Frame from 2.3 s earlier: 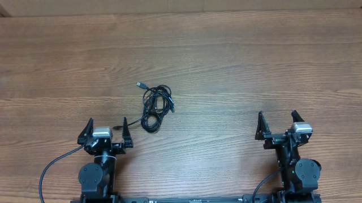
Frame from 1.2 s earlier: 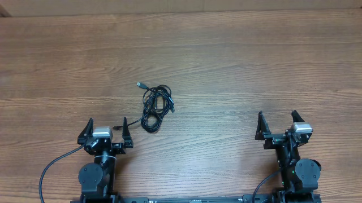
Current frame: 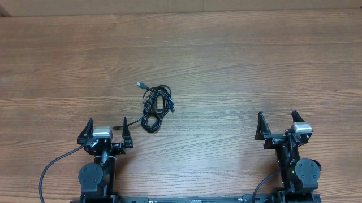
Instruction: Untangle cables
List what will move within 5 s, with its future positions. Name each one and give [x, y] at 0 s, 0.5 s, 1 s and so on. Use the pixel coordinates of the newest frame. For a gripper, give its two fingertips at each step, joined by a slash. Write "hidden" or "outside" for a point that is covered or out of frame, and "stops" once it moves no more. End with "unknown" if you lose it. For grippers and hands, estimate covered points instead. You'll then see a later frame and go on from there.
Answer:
robot's left gripper: [93, 120]/[124, 119] [95, 120]/[126, 119] [92, 122]/[125, 123] [101, 114]/[132, 117] [113, 114]/[141, 119] [116, 116]/[143, 120] [116, 112]/[143, 117] [119, 111]/[145, 116] [119, 110]/[145, 114] [119, 107]/[145, 112] [119, 103]/[145, 108]

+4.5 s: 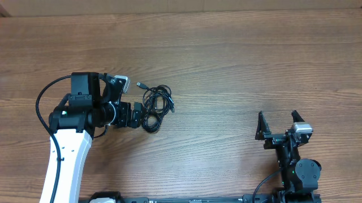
tangled black cables: [156, 108] [156, 108] [156, 108] [156, 108] [156, 108] [156, 108] [156, 108] [156, 107] [158, 107] [158, 107] [163, 106]
robot's left gripper: [119, 107]/[145, 112] [119, 103]/[145, 108] [126, 102]/[150, 108] [127, 99]/[149, 107] [124, 95]/[148, 104] [121, 99]/[145, 107] [126, 109]/[148, 116] [130, 106]/[150, 116] [144, 107]/[156, 114] [150, 106]/[165, 115] [159, 108]/[160, 108]

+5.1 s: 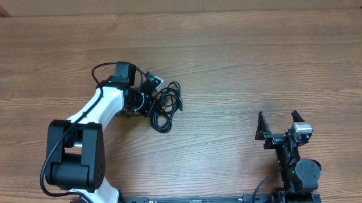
tangled black cables: [163, 106] [169, 99] [177, 118] [182, 121] [187, 124] [193, 126] [199, 124] [205, 131] [205, 129] [201, 117] [197, 114]
robot's left gripper: [160, 107]/[160, 108] [163, 100]/[163, 100] [168, 116]/[168, 116] [170, 105]/[170, 106] [179, 117]/[179, 118] [183, 125]/[183, 125] [188, 123]/[188, 124] [196, 129]/[196, 129] [195, 127]/[195, 128] [184, 120]/[184, 120] [180, 118]/[180, 118]
robot's right gripper: [262, 113]/[292, 112] [262, 113]/[292, 112] [263, 111]/[293, 110] [264, 113]/[294, 111] [242, 105]/[264, 103] [230, 119]/[239, 106] [230, 123]/[235, 110] [231, 121]/[234, 111] [234, 112]/[234, 112] [245, 92]/[245, 92] [248, 89]/[259, 90]

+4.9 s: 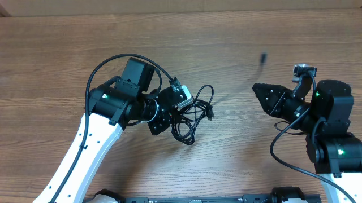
tangled black cables: [195, 113] [205, 119] [214, 124] [224, 123] [229, 119] [228, 123] [228, 128] [227, 131] [224, 131] [223, 127] [220, 124]
robot's left gripper: [180, 118]/[180, 118] [188, 127]/[188, 127] [194, 130]/[194, 130] [204, 129]/[204, 136] [202, 115]/[202, 146] [204, 94]/[206, 127] [216, 102]/[213, 137] [222, 127]/[221, 130] [218, 132]/[218, 132] [207, 134]/[207, 134] [199, 131]/[200, 132]
robot's right gripper: [255, 87]/[258, 88] [238, 103]/[255, 92] [231, 117]/[238, 102] [232, 113]/[232, 113] [236, 98]/[236, 98] [232, 107]/[232, 107] [231, 113]/[231, 113] [231, 113]/[231, 113] [233, 100]/[233, 100] [254, 79]/[254, 79] [305, 88]/[319, 101]

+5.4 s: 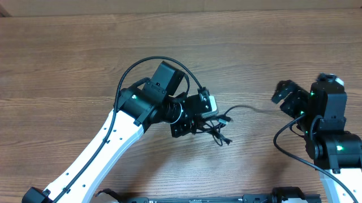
tangled black cables: [217, 123] [204, 95] [219, 97] [226, 98] [218, 94] [195, 85] [177, 82] [196, 99] [211, 104] stops
robot's left gripper: [203, 123]/[203, 124] [199, 94]/[199, 94] [215, 99]/[215, 99] [224, 98]/[224, 99] [205, 86]/[205, 86] [190, 87]/[190, 87] [163, 78]/[163, 78] [184, 99]/[184, 99] [203, 96]/[203, 96] [206, 99]/[206, 99] [201, 95]/[201, 95]
robot's right gripper: [280, 85]/[306, 103] [243, 98]/[267, 95] [233, 111]/[252, 95] [237, 108]/[239, 105] [235, 100]/[235, 99] [233, 90]/[233, 90] [238, 89]/[256, 88] [228, 113]/[239, 92] [223, 124]/[231, 103] [225, 115]/[227, 110] [225, 112]/[225, 112]

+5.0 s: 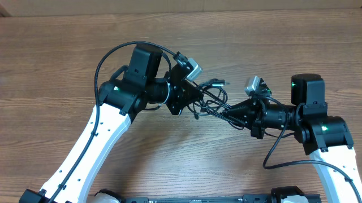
tangled black cables: [212, 103] [191, 95] [151, 86] [174, 90] [203, 105] [213, 112] [204, 106] [190, 99] [199, 103] [214, 111] [223, 116]
robot's left gripper: [201, 95]/[201, 95] [173, 94]/[173, 94] [139, 87]/[139, 86] [160, 85]/[160, 85] [189, 99]/[190, 100] [200, 102]/[200, 102] [171, 92]/[171, 92] [170, 90]/[170, 90] [201, 87]/[201, 87] [203, 88]/[203, 88] [212, 111]/[212, 111]
robot's right gripper: [225, 112]/[225, 112] [221, 109]/[221, 109] [238, 92]/[244, 88] [238, 94]/[246, 89] [233, 109]/[241, 94] [237, 105]/[237, 105] [239, 102]/[239, 102] [232, 114]/[247, 92] [230, 123]/[240, 106] [230, 118]/[237, 101] [232, 109]/[237, 92]

